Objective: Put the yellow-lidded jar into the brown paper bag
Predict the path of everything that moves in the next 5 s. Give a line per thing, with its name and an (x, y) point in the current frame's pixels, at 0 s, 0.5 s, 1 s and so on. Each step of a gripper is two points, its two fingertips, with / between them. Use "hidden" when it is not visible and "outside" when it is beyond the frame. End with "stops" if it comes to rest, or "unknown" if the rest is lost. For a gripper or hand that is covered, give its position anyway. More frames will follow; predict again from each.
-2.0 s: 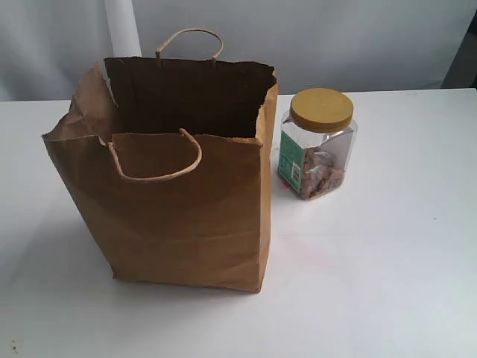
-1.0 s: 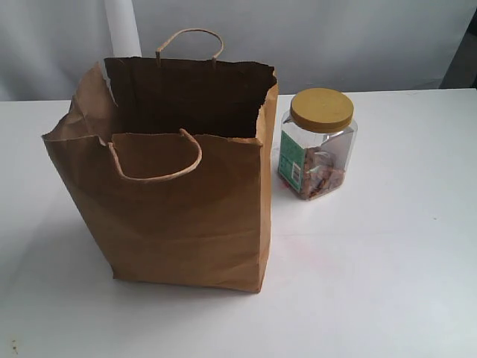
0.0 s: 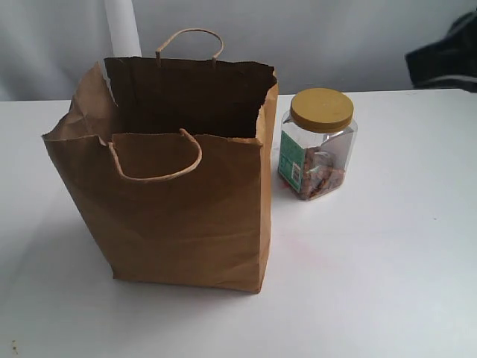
yellow-lidded clear jar: (317, 144) (317, 144) (317, 144) (317, 144) (317, 144) (317, 144) (319, 144) (324, 146) (334, 143) (369, 104) (414, 31)
robot's right gripper: (419, 72)/(419, 72) (334, 47)/(334, 47) (343, 92)/(343, 92) (333, 89)/(347, 79) (308, 104)/(364, 69) (290, 102)/(346, 74) (293, 121)/(345, 91) (295, 132)/(346, 103) (302, 136)/(354, 110) (331, 92)/(395, 60) outside

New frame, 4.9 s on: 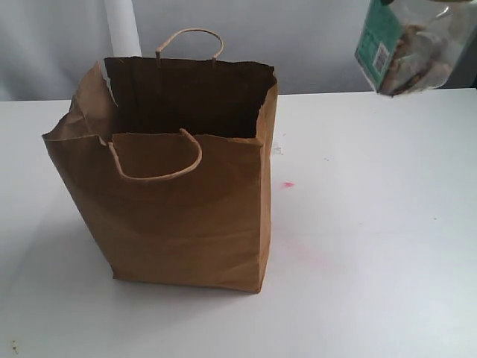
yellow-lidded clear jar: (414, 31) hidden hidden (195, 11) (171, 50) (167, 89) (178, 128) (187, 157) hidden hidden hidden
brown paper bag: (173, 170) (173, 170) (173, 170) (173, 170) (173, 170) (173, 170) (173, 172) (176, 172) (178, 170) (182, 166) (183, 166)
robot's right gripper: outside outside outside outside outside (81, 48)/(153, 2) (112, 99)/(174, 51) (120, 132)/(176, 89) (135, 165)/(186, 126) (138, 177)/(187, 138) (138, 178)/(187, 138)

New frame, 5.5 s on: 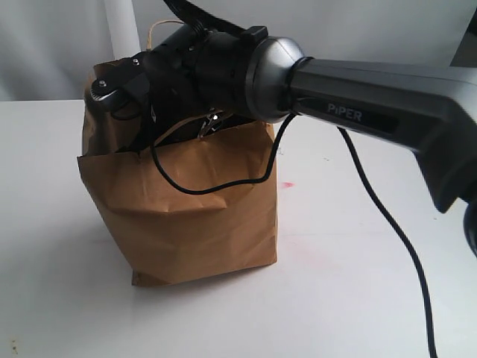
robot's right gripper: (138, 178)/(187, 138) (138, 178)/(188, 138) (139, 180)/(192, 138) (139, 181)/(193, 137) (132, 156)/(190, 112) (128, 145)/(190, 102) (123, 107)/(194, 63) (219, 9)/outside (346, 64)/(346, 64) outside outside

